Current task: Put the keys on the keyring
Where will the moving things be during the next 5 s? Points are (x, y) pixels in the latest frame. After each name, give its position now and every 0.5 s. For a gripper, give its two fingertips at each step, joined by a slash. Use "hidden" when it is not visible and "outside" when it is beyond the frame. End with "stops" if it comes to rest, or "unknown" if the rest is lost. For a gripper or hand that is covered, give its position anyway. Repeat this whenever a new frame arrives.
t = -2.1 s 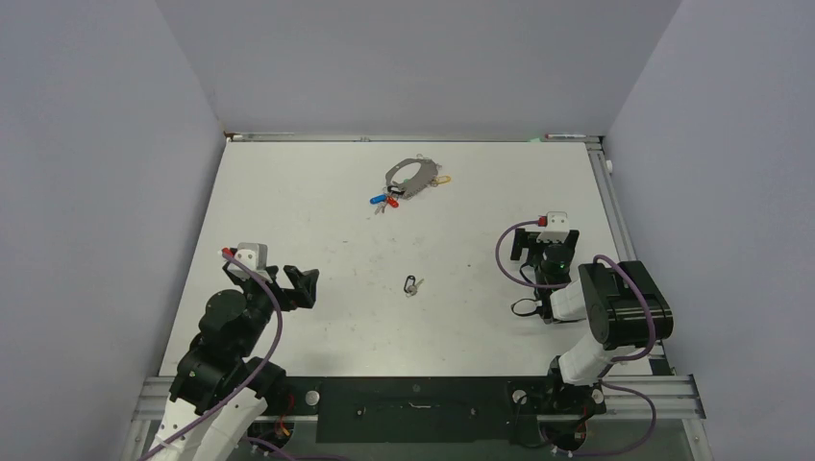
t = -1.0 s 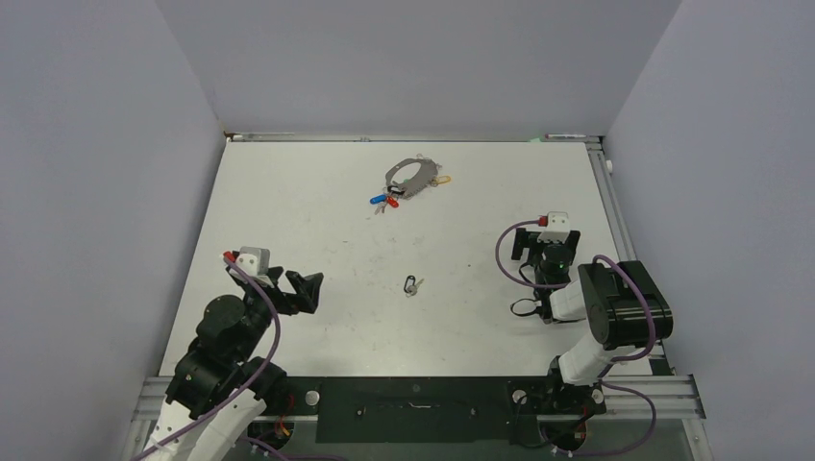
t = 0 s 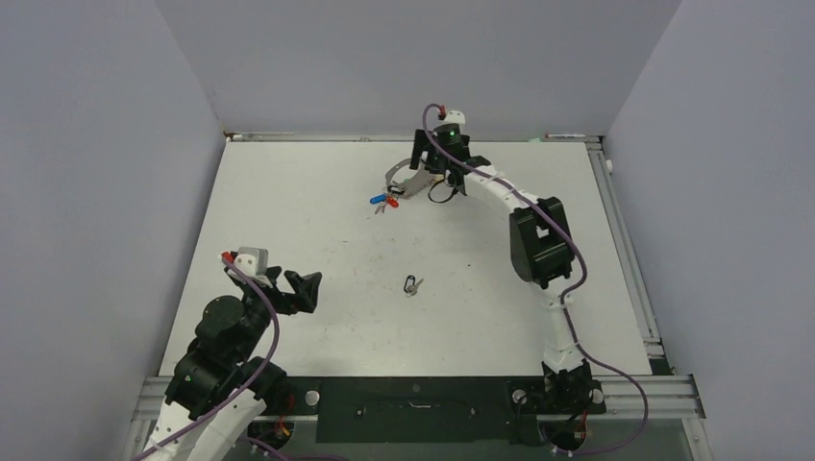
large metal keyring with tagged keys: (411, 180) (411, 180) (410, 181) (412, 205) (414, 237) (415, 248) stops
robot's right gripper: (415, 162)/(446, 164) (387, 170)/(413, 171) (383, 177)/(409, 176) (393, 208)/(419, 203) (389, 256)/(412, 246) (416, 221)/(442, 212) (432, 229)/(449, 222) (432, 228)/(444, 224) stops

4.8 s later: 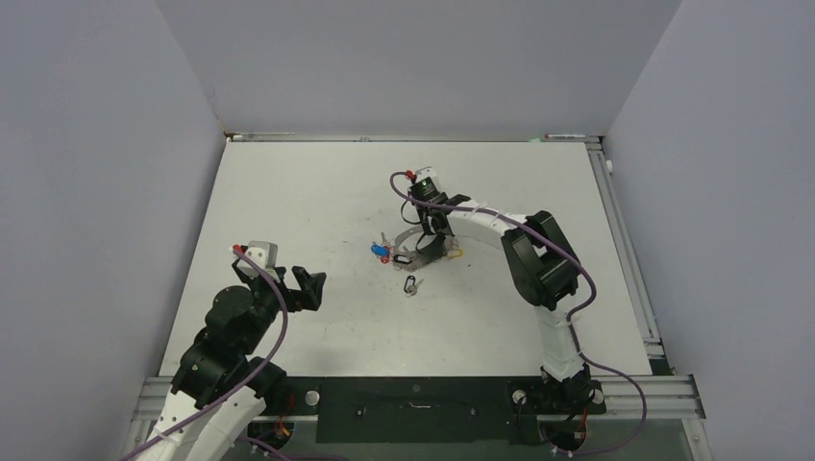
large metal keyring with tagged keys: (416, 248) (416, 241) (411, 233) (409, 232) (394, 231) (387, 269) (380, 309) (372, 326) (370, 332) (368, 330) (361, 319)
robot's left gripper: (283, 267)/(323, 273) (283, 267)/(323, 273) (283, 267)/(323, 273) (283, 261)/(322, 271) (304, 247)/(338, 275) (332, 241)/(351, 271) (347, 270)/(355, 298) (354, 285)/(358, 307) (356, 290)/(359, 306) (358, 297)/(359, 301) (357, 284)/(359, 288)
robot's right gripper: (435, 226)/(438, 225) (432, 213)/(435, 212) (426, 203)/(429, 202) (415, 204)/(417, 201) (405, 204)/(406, 201) (403, 228)/(404, 224) (383, 293)/(382, 288) (372, 303)/(371, 298) (366, 306)/(365, 301) (363, 306)/(363, 301) (359, 300)/(358, 290)

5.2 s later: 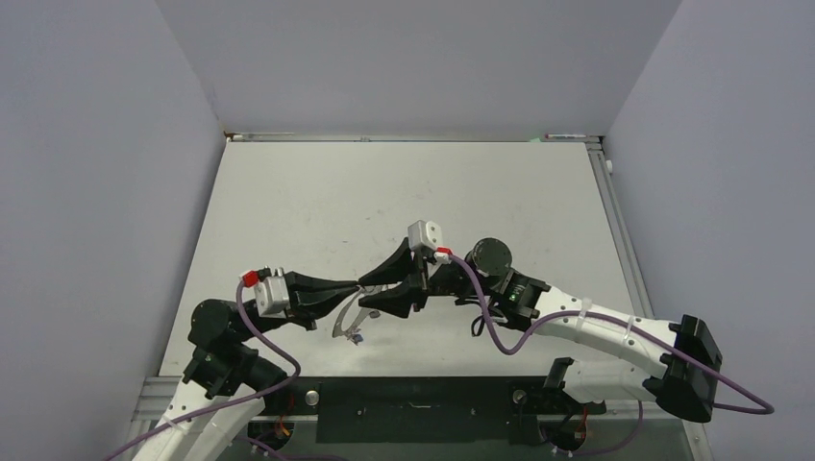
large metal keyring with tagged keys: (357, 315) (358, 311) (360, 308) (363, 306) (367, 310) (372, 314) (373, 316) (373, 317) (372, 318) (372, 313) (373, 304)
robot's left gripper: (358, 282)/(359, 286) (359, 285)/(360, 289) (348, 263)/(350, 265) (350, 276)/(352, 278) (358, 284)/(360, 287) (361, 289)/(363, 292) (363, 292)/(364, 294) (364, 293)/(365, 296) (363, 296)/(365, 299) (353, 282)/(364, 305) (350, 288)/(359, 312)
robot's right gripper: (359, 301)/(358, 282) (371, 291)/(375, 267) (387, 299)/(389, 272) (377, 301)/(379, 281) (371, 292)/(372, 276) (368, 294)/(368, 282) (368, 294)/(367, 284) (367, 297)/(366, 288) (366, 301)/(365, 296) (373, 297)/(372, 293) (377, 283)/(377, 278)

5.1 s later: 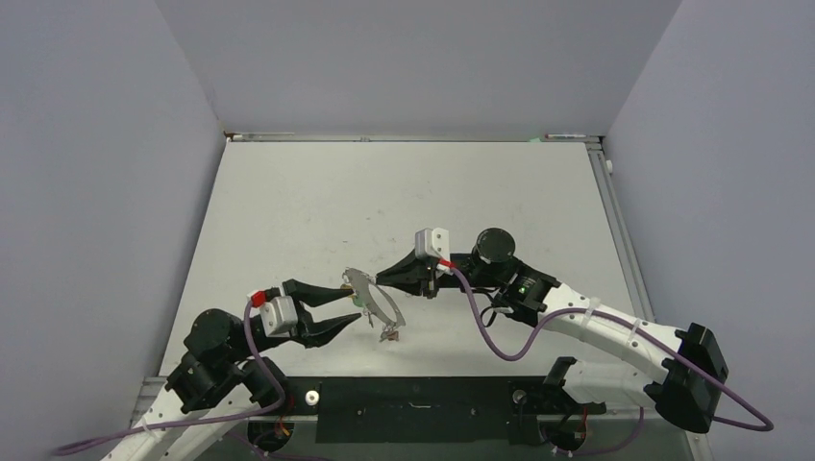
large metal keyring with tagged keys: (373, 302) (371, 304) (369, 306) (368, 312) (367, 319) (365, 317) (356, 309) (346, 299) stops
robot's left gripper: (353, 291)/(360, 312) (352, 285)/(356, 296) (349, 287)/(352, 297) (348, 288)/(351, 298) (341, 285)/(346, 299) (345, 286)/(348, 294) (344, 277)/(345, 280) (333, 276)/(335, 278) stops
robot's right gripper: (376, 280)/(376, 275) (375, 278)/(375, 273) (364, 286)/(363, 281) (350, 294)/(348, 290) (352, 292)/(351, 288) (351, 295)/(350, 291) (348, 296)/(343, 280) (351, 291)/(352, 255) (348, 299)/(350, 267) (343, 299)/(343, 295) (342, 296)/(343, 292)

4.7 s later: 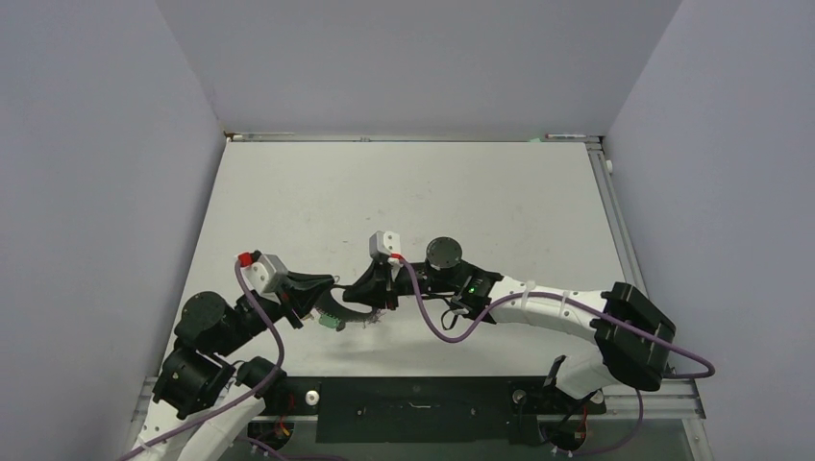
large metal keyring with tagged keys: (343, 307) (349, 303) (344, 300) (346, 298) (327, 330) (322, 333) stops
robot's left gripper: (331, 276)/(333, 278) (330, 273)/(332, 276) (325, 263)/(327, 266) (320, 270)/(322, 272) (328, 278)/(330, 281) (314, 260)/(317, 262) (291, 255)/(311, 261) stops
robot's right gripper: (343, 299)/(343, 295) (341, 292)/(341, 288) (334, 283)/(335, 280) (335, 284)/(336, 279) (352, 300)/(355, 269) (349, 302)/(360, 284) (335, 353)/(343, 339) (340, 362)/(342, 348) (338, 352)/(339, 343) (336, 354)/(338, 339) (328, 350)/(329, 335)

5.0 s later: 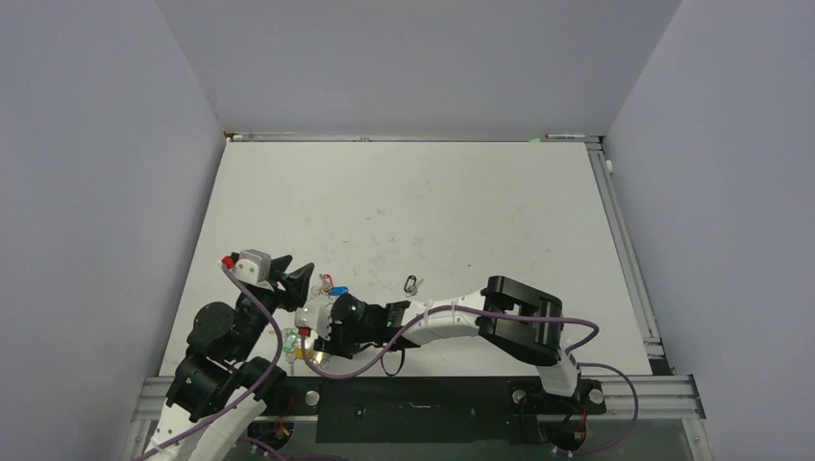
large metal keyring with tagged keys: (317, 329) (318, 328) (318, 327) (320, 324) (331, 322) (351, 327) (387, 329) (418, 327) (402, 332) (387, 341) (399, 353)
robot's left gripper: (290, 256)/(310, 262) (290, 256)/(310, 262) (290, 256)/(310, 262) (290, 256)/(310, 263) (293, 258)/(313, 267) (309, 267)/(327, 285) (330, 288)/(341, 318) (353, 283)/(359, 319) (373, 285)/(371, 333) (390, 290)/(383, 335) (396, 304)/(388, 336)
robot's right gripper: (328, 350)/(329, 336) (334, 353)/(335, 340) (334, 348)/(335, 343) (334, 345)/(335, 342) (342, 329)/(343, 325) (355, 314)/(357, 311) (391, 289)/(394, 286) (411, 296)/(414, 291) (401, 317)/(403, 312) (392, 332)/(393, 326) (390, 328)/(391, 323)

